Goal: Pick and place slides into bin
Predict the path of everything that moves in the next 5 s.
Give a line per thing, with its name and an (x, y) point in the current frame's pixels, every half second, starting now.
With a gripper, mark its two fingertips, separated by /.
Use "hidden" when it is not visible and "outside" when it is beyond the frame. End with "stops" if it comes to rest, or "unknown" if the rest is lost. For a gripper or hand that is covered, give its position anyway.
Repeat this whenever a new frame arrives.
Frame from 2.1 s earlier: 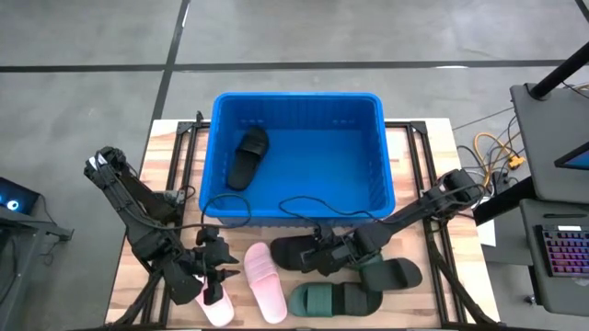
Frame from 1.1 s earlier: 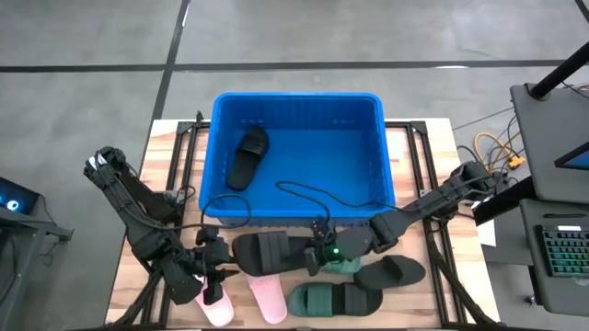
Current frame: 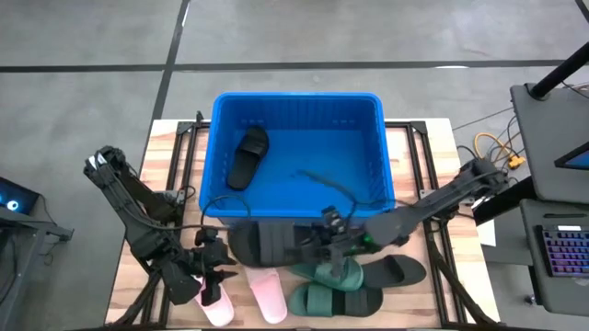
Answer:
black slide with ribbed strap: (274, 244) (294, 219) (292, 188) (292, 176) (282, 164) (265, 153) (248, 143) (245, 151) (243, 156) (242, 154) (239, 151)
robot's left gripper: (237, 264)/(238, 272) (231, 242)/(233, 250) (228, 218)/(230, 225) (235, 196)/(239, 202) (245, 184)/(249, 188) (242, 182)/(245, 187) (220, 166)/(222, 171) (214, 165)/(216, 170) stops
robot's right gripper: (286, 251)/(286, 251) (309, 227)/(309, 227) (306, 196)/(306, 196) (313, 174)/(313, 174) (301, 166)/(301, 166) (275, 152)/(275, 152) (267, 141)/(267, 141) (261, 148)/(261, 148) (257, 153)/(257, 153) (256, 151)/(256, 151) (252, 150)/(252, 150)

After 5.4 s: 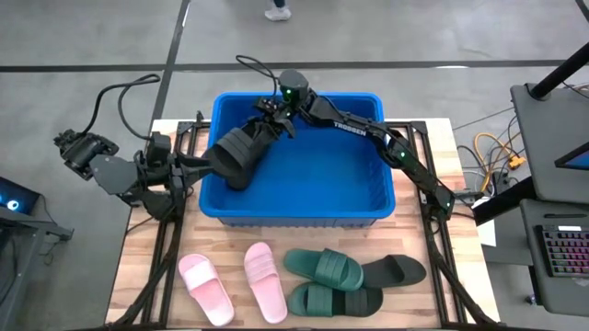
black slide with ribbed strap: (237, 149) (234, 130) (257, 110) (284, 101) (307, 91) (323, 82) (331, 81) (329, 85) (328, 85) (329, 78) (318, 77)
robot's left gripper: (212, 163)/(215, 168) (212, 163)/(215, 169) (208, 144)/(213, 150) (212, 129)/(220, 134) (228, 114)/(236, 118) (266, 105)/(273, 110) (273, 97)/(280, 102) (277, 91)/(284, 96) (276, 86)/(287, 94) (272, 80)/(287, 89) (268, 72)/(282, 79)
robot's right gripper: (252, 148)/(252, 148) (248, 130)/(248, 130) (266, 117)/(266, 117) (290, 101)/(290, 101) (313, 103)/(313, 103) (332, 91)/(332, 91) (335, 96)/(335, 96) (334, 97)/(334, 97) (332, 99)/(332, 99) (335, 88)/(335, 88) (323, 89)/(323, 89)

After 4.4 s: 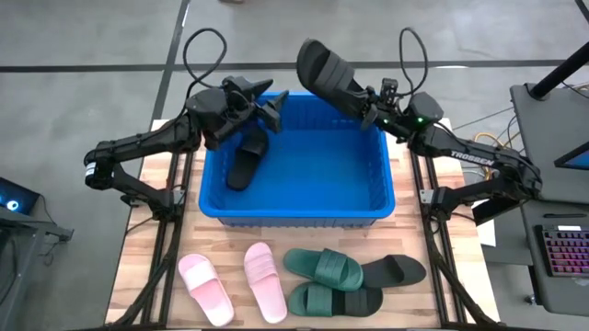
black slide with ribbed strap: (331, 78) (318, 77) (316, 78) (318, 74) (318, 75) (315, 81) (314, 84) (312, 90) (311, 93) (310, 95) (305, 100)
robot's left gripper: (272, 80)/(287, 90) (269, 74)/(284, 82) (268, 68)/(282, 74) (274, 70)/(287, 78) (276, 72)/(289, 79) (276, 68)/(289, 76) (285, 70)/(298, 78) (278, 65)/(291, 70) (284, 68)/(285, 68) (284, 68)/(286, 69) (279, 68)/(281, 69)
robot's right gripper: (335, 90)/(335, 90) (324, 88)/(324, 88) (319, 91)/(319, 91) (322, 87)/(322, 87) (325, 85)/(325, 85) (321, 92)/(321, 92) (319, 96)/(319, 96) (315, 102)/(315, 102) (314, 104)/(314, 104) (311, 112)/(311, 112) (311, 124)/(309, 120)

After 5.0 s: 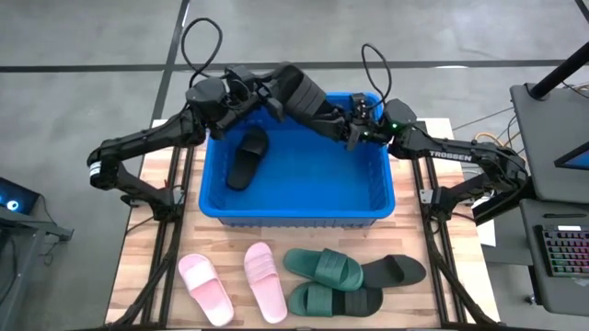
black slide with ribbed strap: (305, 100) (277, 113) (268, 141) (260, 143) (252, 146) (248, 148) (247, 150) (247, 154) (248, 147) (248, 146) (246, 152)
robot's left gripper: (279, 68)/(281, 69) (263, 84)/(264, 85) (263, 108)/(264, 110) (255, 115)/(256, 116) (258, 122)/(259, 123) stops
robot's right gripper: (311, 124)/(309, 120) (312, 127)/(308, 122) (311, 128)/(308, 124) (310, 137)/(307, 132) (309, 146)/(305, 141) stops

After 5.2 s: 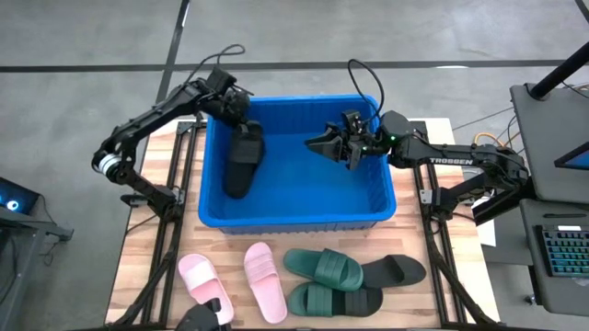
robot's left gripper: (253, 127)/(253, 128) (253, 122)/(254, 123) (252, 122)/(252, 123) (246, 117)/(248, 121) (246, 117)/(247, 121) (244, 116)/(246, 121) (242, 112)/(246, 123) (245, 108)/(250, 120) (251, 109)/(257, 122) (267, 127)/(274, 140) (280, 146)/(288, 160)
robot's right gripper: (307, 147)/(305, 143) (308, 147)/(305, 143) (307, 147)/(305, 143) (307, 147)/(304, 143) (307, 147)/(304, 143) (307, 147)/(304, 143) (307, 148)/(304, 143) (307, 148)/(304, 144) (313, 149)/(310, 144) (334, 155)/(331, 150) (360, 173)/(356, 167)

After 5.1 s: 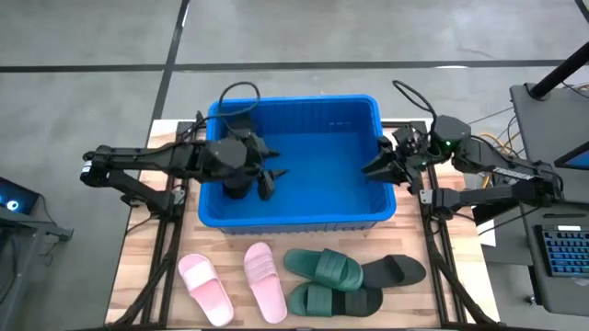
robot's left gripper: (281, 154)/(289, 168) (275, 188)/(280, 205) (263, 212)/(266, 230) (257, 231)/(258, 250) (257, 232)/(258, 251) (258, 232)/(260, 251) stops
robot's right gripper: (365, 178)/(361, 172) (376, 213)/(373, 209) (375, 243)/(375, 241) (355, 284)/(357, 280) (350, 304)/(353, 298) (359, 284)/(364, 282) (362, 277)/(368, 275) (354, 275)/(366, 274) (352, 278)/(364, 277) (347, 277)/(360, 277) (345, 279)/(357, 279)

